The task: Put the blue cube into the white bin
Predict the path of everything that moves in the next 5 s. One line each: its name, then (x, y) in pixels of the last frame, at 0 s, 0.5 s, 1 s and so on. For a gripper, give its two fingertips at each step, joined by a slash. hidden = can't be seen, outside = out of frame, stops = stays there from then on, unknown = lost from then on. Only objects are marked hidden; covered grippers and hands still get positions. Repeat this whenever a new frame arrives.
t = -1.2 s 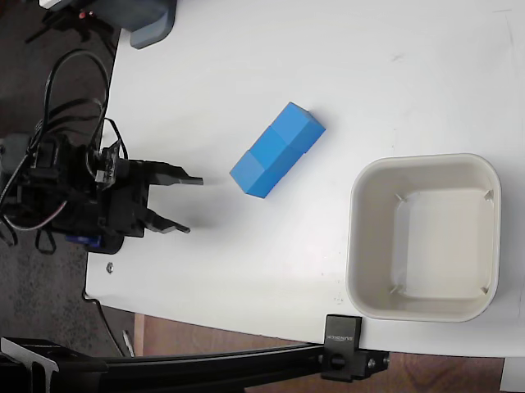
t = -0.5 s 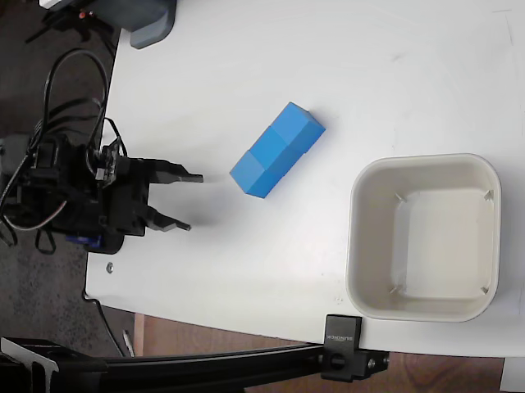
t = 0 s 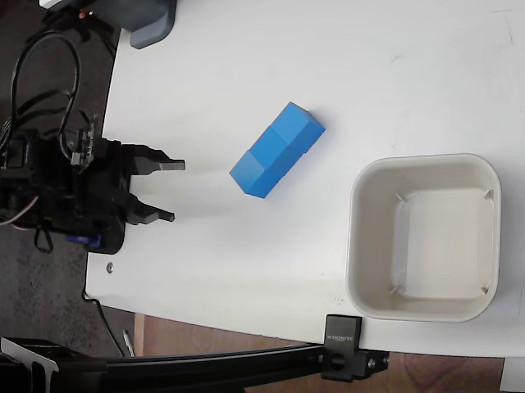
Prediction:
blue cube: (255, 174) (255, 174) (255, 174) (255, 174) (255, 174) (255, 174) (255, 174) (254, 175) (234, 191) (259, 213) (355, 219)
black robot gripper: (185, 165)/(174, 218) (195, 155)/(198, 202) (209, 148)/(223, 190) (237, 149)/(253, 190) (243, 145)/(259, 185) (245, 146)/(264, 186) (249, 148)/(269, 187) (246, 157)/(267, 187) (225, 171)/(243, 207) (263, 188)/(264, 236) (353, 189)/(351, 247)

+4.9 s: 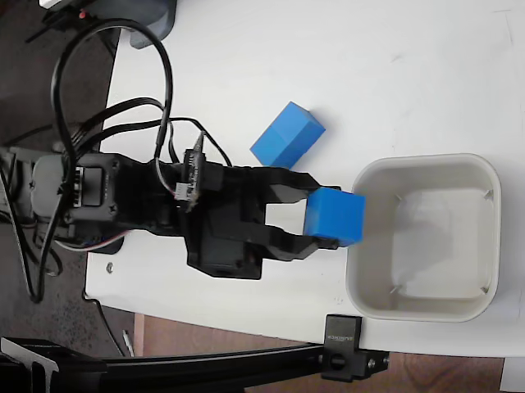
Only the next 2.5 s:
blue cube: (334, 217) (424, 225) (451, 224) stops
black robot gripper: (340, 190)/(339, 244) (378, 189)/(371, 258) (299, 188)/(289, 259) (209, 158)/(206, 215) (195, 164)/(189, 218) (198, 174)/(189, 226)

